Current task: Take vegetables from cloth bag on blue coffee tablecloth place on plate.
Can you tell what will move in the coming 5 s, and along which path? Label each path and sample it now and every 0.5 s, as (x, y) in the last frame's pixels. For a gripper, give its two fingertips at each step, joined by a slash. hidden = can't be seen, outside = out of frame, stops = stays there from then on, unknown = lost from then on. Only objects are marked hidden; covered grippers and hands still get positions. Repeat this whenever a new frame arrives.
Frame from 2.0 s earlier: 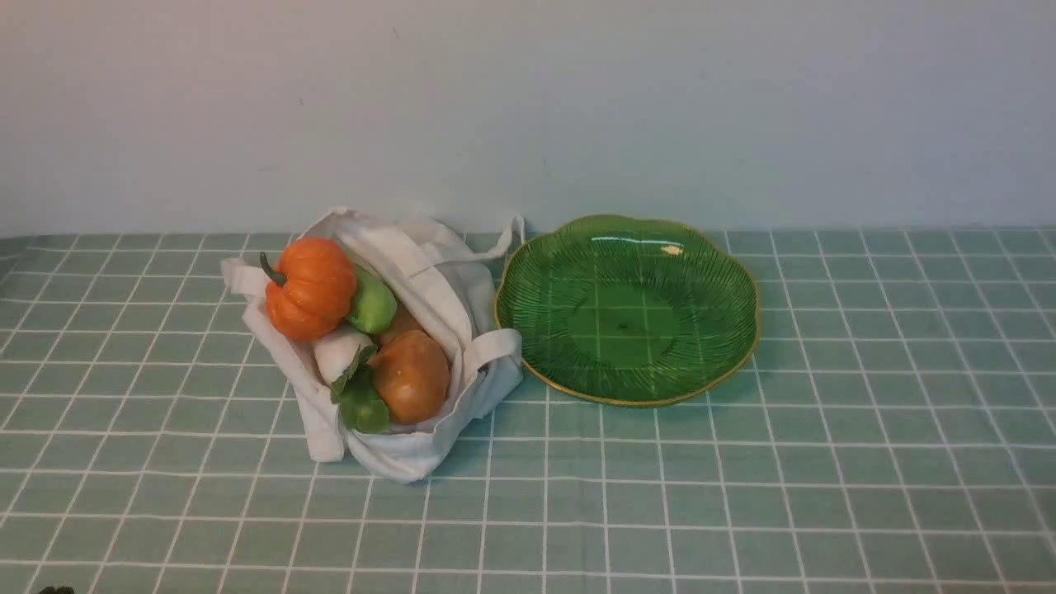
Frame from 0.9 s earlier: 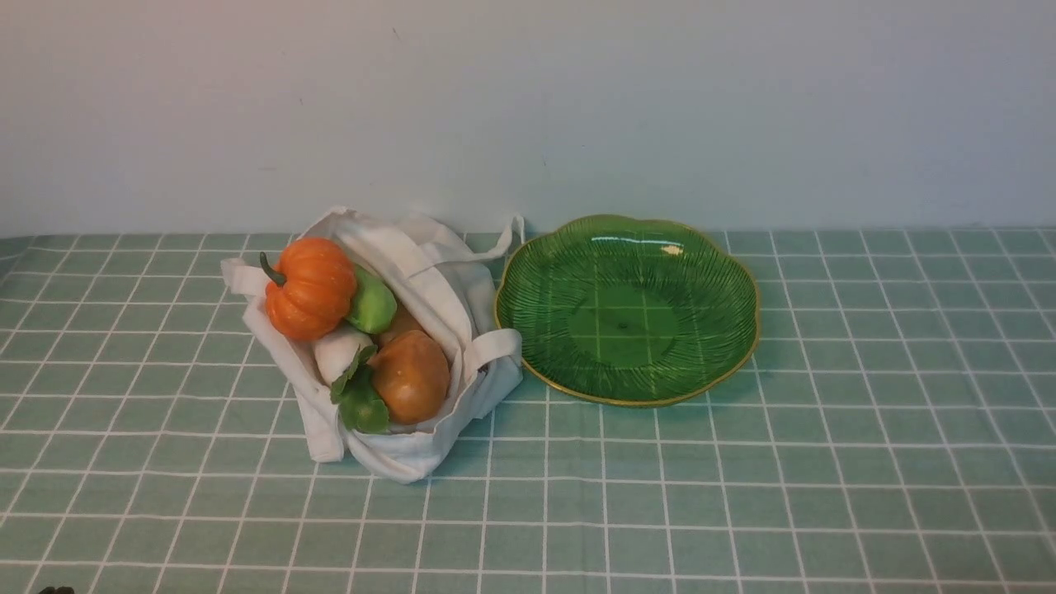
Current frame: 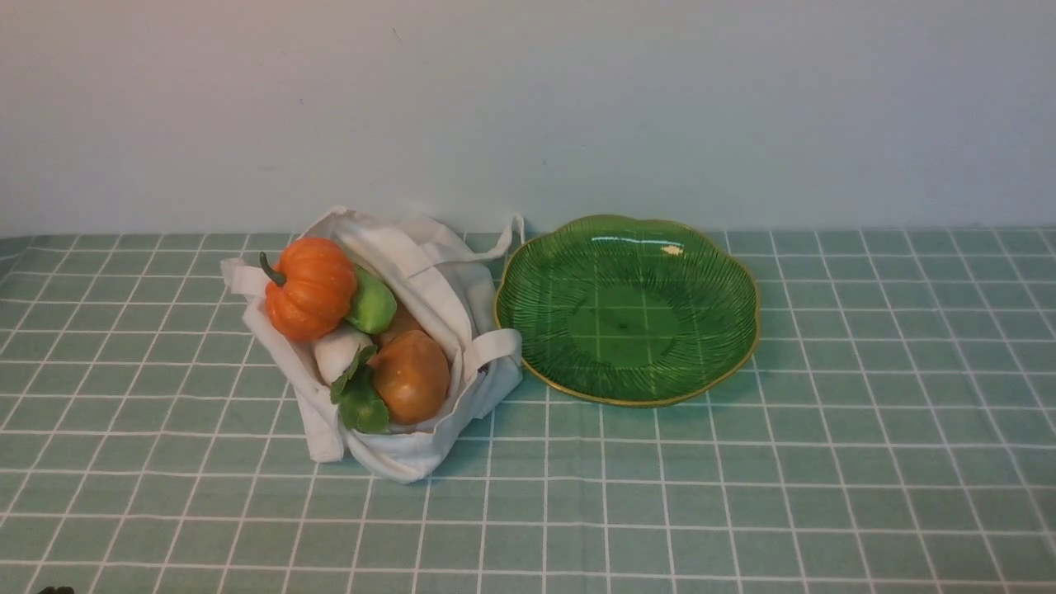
robot's left gripper: outside outside (32, 516)/(32, 516) (186, 430)/(186, 430) (240, 252)/(253, 252) (243, 261)/(304, 259) (268, 264)/(309, 262) (308, 267)/(309, 267) (289, 230)/(290, 230) (242, 247)/(311, 240) (261, 249)/(339, 244)

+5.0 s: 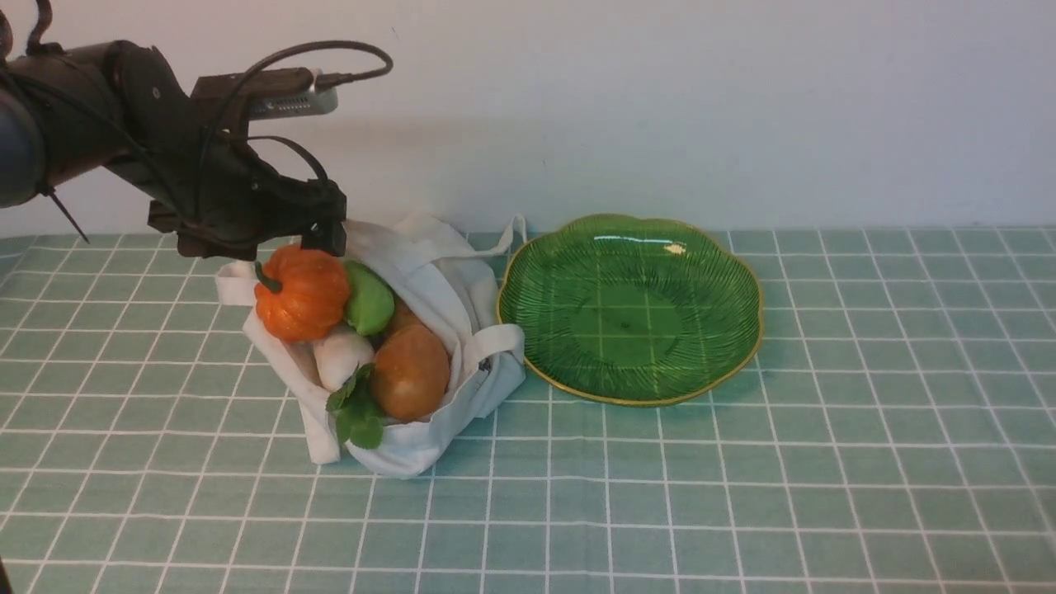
small orange pumpkin: (302, 294) (297, 309) (292, 266) (541, 216) (640, 287) (648, 292) (667, 332) (672, 328) (661, 311) (648, 295) (648, 295)
robot's left gripper: (261, 249)/(339, 244) (272, 277)/(338, 273) (264, 239)/(333, 233) (522, 177)/(592, 181) (628, 250)/(689, 271) (635, 218)/(701, 238) (623, 241)/(693, 268) (579, 86)/(593, 94) outside (155, 433)/(155, 433) (156, 481)/(156, 481)

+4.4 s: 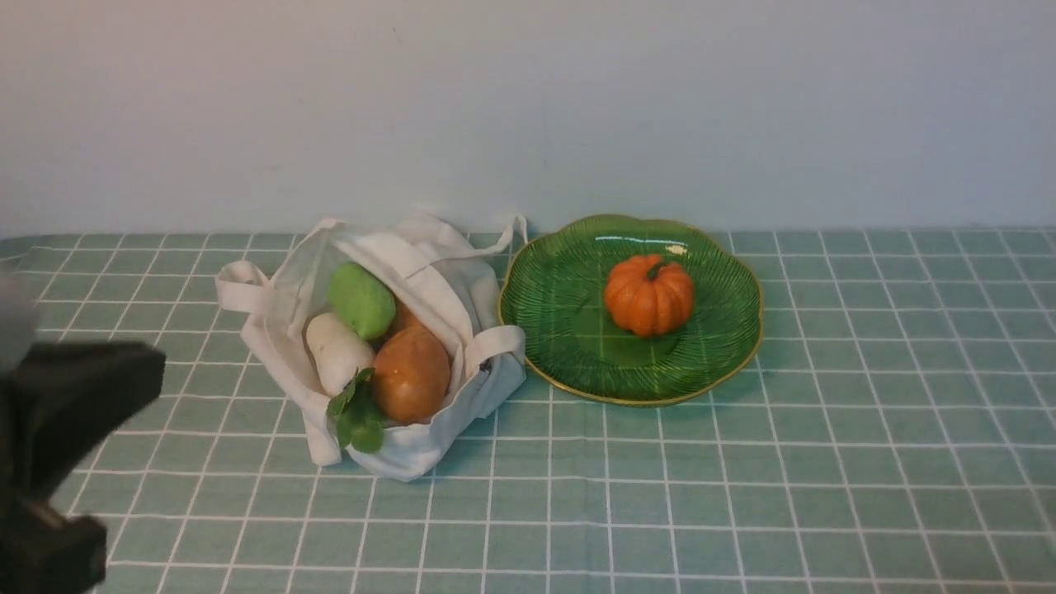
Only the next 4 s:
robot's left gripper: (152, 369)/(152, 369) (157, 481)/(157, 481) (157, 483)/(157, 483) (60, 571)/(60, 571) outside outside stops

